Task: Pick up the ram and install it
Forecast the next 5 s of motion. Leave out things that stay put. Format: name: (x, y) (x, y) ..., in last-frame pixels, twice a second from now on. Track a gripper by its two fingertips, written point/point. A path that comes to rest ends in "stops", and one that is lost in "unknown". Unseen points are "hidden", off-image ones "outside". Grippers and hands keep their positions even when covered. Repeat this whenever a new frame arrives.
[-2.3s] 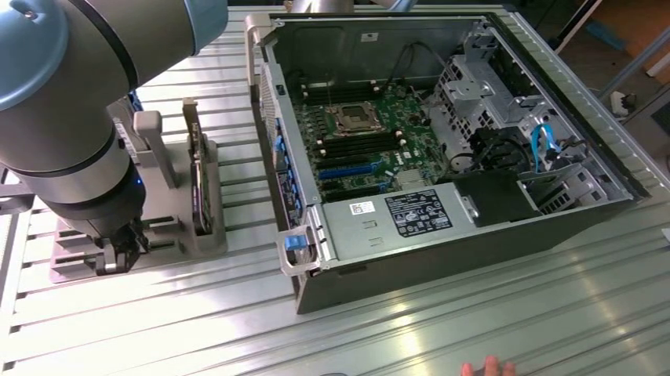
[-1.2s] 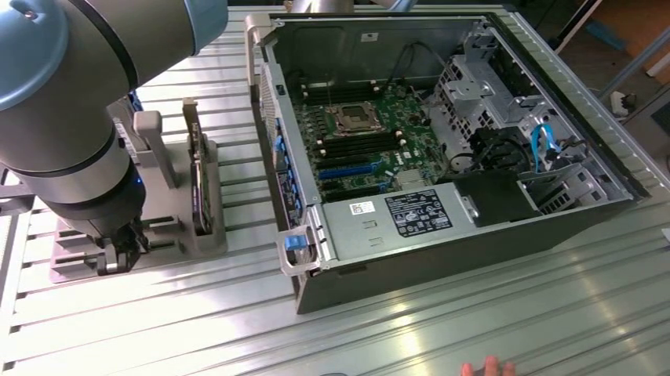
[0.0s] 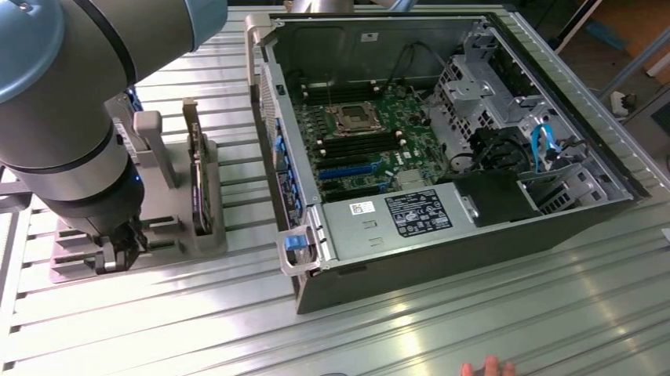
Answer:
green RAM stick: (115, 255) (114, 253) (112, 252) (110, 250) (107, 246) (104, 243) (102, 240) (98, 236) (94, 233) (90, 229) (85, 226)
gripper: (135, 243)/(135, 245) (134, 242)/(134, 243) (133, 240)/(133, 242) (131, 238)/(131, 240) (129, 236)/(129, 237) (127, 233)/(127, 234) (124, 230)/(124, 232) (122, 227)/(122, 228) (118, 222)/(118, 224) (115, 218)/(115, 220) (112, 214)/(112, 216)

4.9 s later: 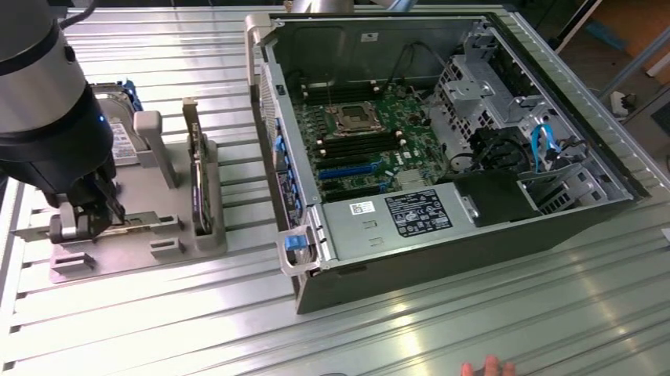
green RAM stick: (86, 227) (81, 222) (76, 217) (71, 212) (66, 207) (61, 201) (56, 196) (53, 191) (50, 188) (48, 185) (46, 182)
gripper: (113, 215)/(113, 217) (109, 211)/(109, 213) (105, 206)/(105, 208) (100, 200)/(100, 202) (95, 194)/(95, 196) (91, 188)/(90, 190) (85, 181)/(85, 183) (80, 176)/(80, 178) (77, 171)/(76, 173) (73, 167)/(73, 169) (73, 166)/(73, 168)

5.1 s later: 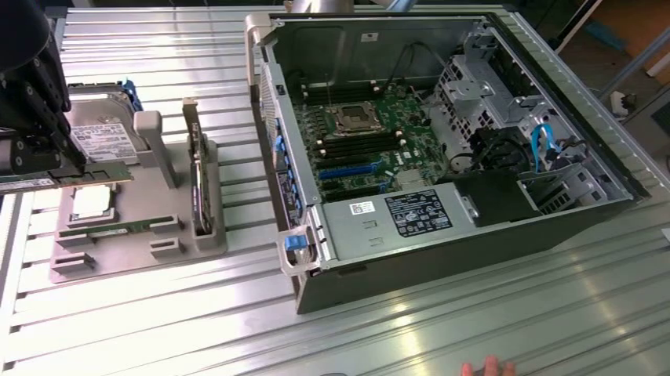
green RAM stick: (45, 182) (49, 181) (54, 180) (58, 179) (69, 178) (81, 175) (93, 173) (106, 171) (122, 169) (140, 167) (157, 164)
gripper: (73, 166)/(73, 168) (73, 166)/(73, 168) (79, 166)/(78, 168) (90, 164)/(89, 166) (102, 163)/(102, 165) (115, 161)/(115, 163) (129, 159)/(129, 161) (144, 158)/(144, 160) (158, 156)/(158, 158) (175, 154)/(175, 156) (190, 152)/(190, 154)

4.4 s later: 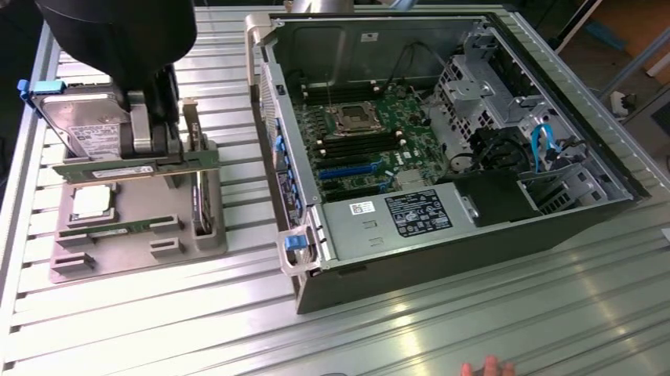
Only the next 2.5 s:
green RAM stick: (137, 167) (153, 164) (169, 162) (184, 161) (199, 159) (217, 157)
gripper: (172, 154)/(172, 156) (188, 152)/(188, 154) (201, 151)/(201, 153) (214, 149)/(214, 151) (229, 147)/(229, 149) (243, 146)/(244, 148)

